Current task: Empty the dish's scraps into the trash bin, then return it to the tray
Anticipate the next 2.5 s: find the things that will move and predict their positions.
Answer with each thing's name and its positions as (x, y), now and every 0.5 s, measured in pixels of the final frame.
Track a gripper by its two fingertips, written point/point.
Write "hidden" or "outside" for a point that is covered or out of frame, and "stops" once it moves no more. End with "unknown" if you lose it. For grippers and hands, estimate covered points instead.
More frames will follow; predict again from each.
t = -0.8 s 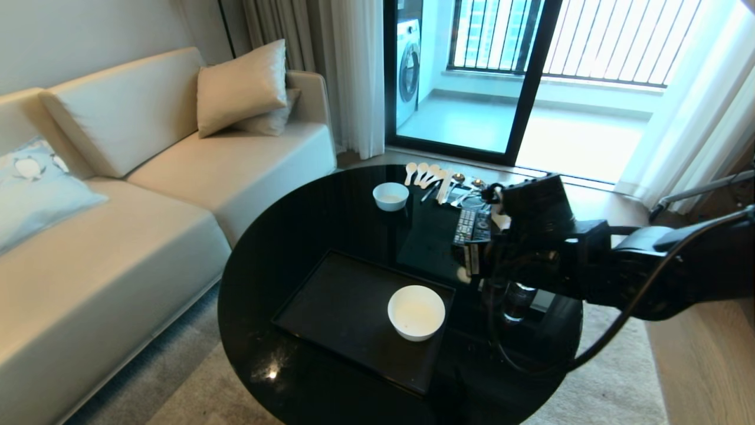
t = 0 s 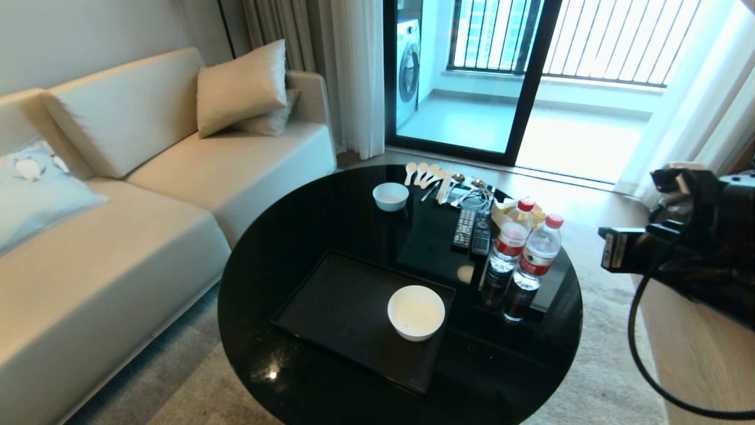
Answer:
robot's right gripper: (599, 231)/(600, 231) (686, 273)/(688, 273) (752, 361)/(754, 361) outside outside outside

